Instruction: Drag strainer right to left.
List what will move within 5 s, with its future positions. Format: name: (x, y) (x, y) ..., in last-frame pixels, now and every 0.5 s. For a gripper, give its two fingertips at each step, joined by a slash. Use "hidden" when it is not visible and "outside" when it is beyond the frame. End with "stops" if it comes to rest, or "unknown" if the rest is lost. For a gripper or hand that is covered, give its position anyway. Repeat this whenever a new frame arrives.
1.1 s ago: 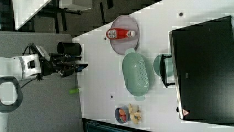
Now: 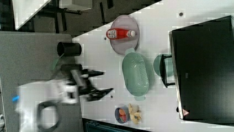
green oval strainer: (136, 74) (136, 74) (136, 74) (135, 75) (133, 76) (129, 77) (121, 78) (112, 79) (105, 80) (101, 80) (98, 80)
black robot gripper: (105, 73)/(113, 89) (125, 72)/(131, 87) (141, 72)/(143, 86) (138, 71)/(140, 86) (133, 72)/(135, 86) (128, 73)/(129, 87) (119, 74)/(120, 87) (111, 74)/(112, 87) (104, 75)/(104, 87) (101, 77)/(102, 89) (99, 79)/(100, 91)

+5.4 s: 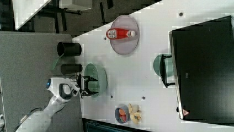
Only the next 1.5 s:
black robot gripper: (98, 81)/(99, 92) (94, 74)/(100, 88) (90, 68)/(100, 85) (88, 64)/(101, 82)

